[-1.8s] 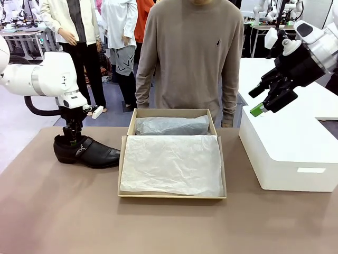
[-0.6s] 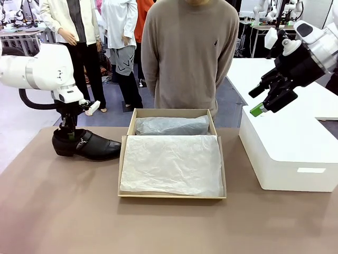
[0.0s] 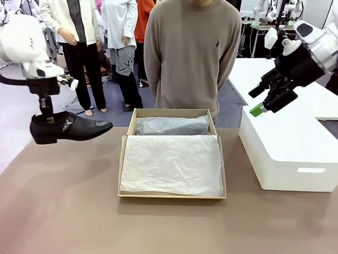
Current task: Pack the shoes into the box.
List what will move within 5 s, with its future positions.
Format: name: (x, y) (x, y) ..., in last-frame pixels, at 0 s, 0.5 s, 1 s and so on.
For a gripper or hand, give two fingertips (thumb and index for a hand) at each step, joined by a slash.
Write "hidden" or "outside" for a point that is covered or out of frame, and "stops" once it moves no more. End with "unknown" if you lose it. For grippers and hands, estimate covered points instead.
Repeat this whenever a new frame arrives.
black leather shoe: (69, 128) (70, 115) (73, 113) (77, 113) (89, 104) (99, 106) (100, 106) (101, 106) (120, 102) (134, 99) (136, 99)
robot's left gripper: (53, 126)/(53, 125) (52, 117)/(52, 117) (54, 118)/(54, 118) (59, 115)/(59, 115) (76, 106)/(75, 107) (88, 107)/(87, 107) (89, 107)/(88, 107) (91, 107)/(90, 107) (115, 102)/(114, 102) (137, 100)/(136, 101) (136, 101)/(135, 101)

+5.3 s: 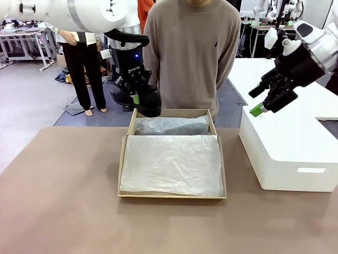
black leather shoe: (138, 99) (160, 98) (169, 102) (170, 104) (171, 106) (177, 112) (175, 118) (174, 121) (175, 125) (175, 128) (174, 136)
white tissue paper: (172, 165) (172, 165) (172, 165) (172, 165) (172, 165) (172, 165) (172, 165) (172, 165) (172, 165) (172, 165) (173, 158)
robot's left gripper: (139, 101)/(138, 102) (167, 99)/(167, 100) (181, 104)/(181, 105) (181, 105)/(181, 105) (185, 109)/(184, 109) (193, 114)/(193, 114) (192, 120)/(192, 120) (192, 122)/(192, 123) (191, 128)/(191, 128) (193, 129)/(193, 130) (192, 121)/(192, 126)

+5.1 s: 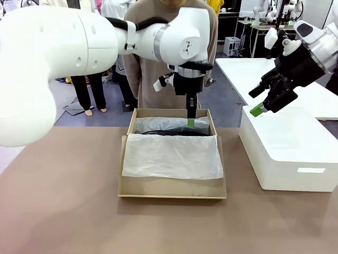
hand on the right: outside outside outside outside outside outside (215, 128)/(219, 133) (191, 128)/(197, 136) (181, 130)/(187, 136) (178, 133)/(184, 139) (178, 133)/(185, 139)
robot's left gripper: (191, 117)/(191, 123) (185, 98)/(184, 108) (189, 98)/(188, 109) (188, 97)/(187, 109) (175, 91)/(166, 102) (145, 91)/(122, 94) (139, 90)/(114, 91) (135, 92)/(109, 92) (127, 91)/(101, 89) (98, 93)/(79, 84) (81, 98)/(76, 84)

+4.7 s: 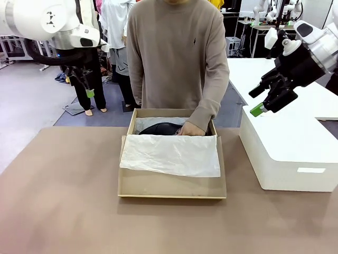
white tissue paper: (171, 155) (171, 155) (171, 142) (172, 129) (172, 120) (173, 125) stops
hand on the left: outside outside outside outside (156, 94)/(152, 100) (155, 110)/(150, 115) (159, 105)/(153, 109) (159, 97)/(155, 100) (149, 116)/(146, 120) outside outside
hand on the right: (177, 135)/(183, 141) (179, 132)/(187, 138) (178, 123)/(182, 129) (176, 114)/(177, 120) (175, 107)/(174, 114) (176, 108)/(181, 118) (185, 97)/(193, 108) (203, 93)/(207, 100) (211, 116)/(214, 121) (213, 123)/(215, 127) outside
robot's left gripper: (90, 95)/(75, 84) (82, 99)/(82, 84) (85, 100)/(86, 85) (86, 103)/(90, 89) (84, 102)/(94, 90) (89, 102)/(93, 97) (92, 101)/(92, 101) (94, 101)/(94, 101) (97, 103)/(97, 103) (101, 114)/(101, 114) (104, 125)/(104, 125)

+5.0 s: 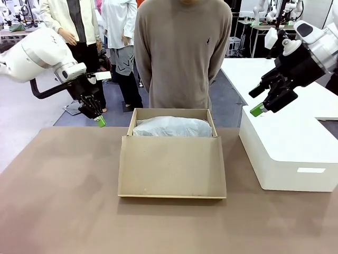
robot's left gripper: (104, 125)/(104, 125) (104, 126)/(104, 126) (105, 127)/(105, 127) (110, 142)/(110, 142) (114, 151)/(114, 151) (115, 151)/(115, 151) (117, 154)/(117, 154) (119, 155)/(119, 155) (124, 159)/(124, 159) (127, 160)/(127, 160) (129, 162)/(129, 162)

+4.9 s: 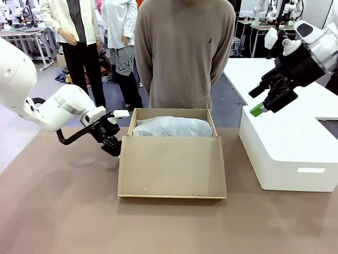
cardboard shoebox lid: (172, 167) (173, 166) (174, 161) (175, 155) (177, 146) (179, 137) (179, 126) (177, 115) (175, 107) (174, 110) (174, 115)
robot's left gripper: (129, 162)/(129, 162) (128, 161)/(128, 161) (129, 159)/(129, 159) (131, 156)/(131, 156) (132, 155)/(132, 155) (130, 145)/(130, 145) (130, 139)/(130, 139) (131, 131)/(131, 131) (132, 120)/(132, 120) (130, 108)/(130, 108) (128, 108)/(128, 108)

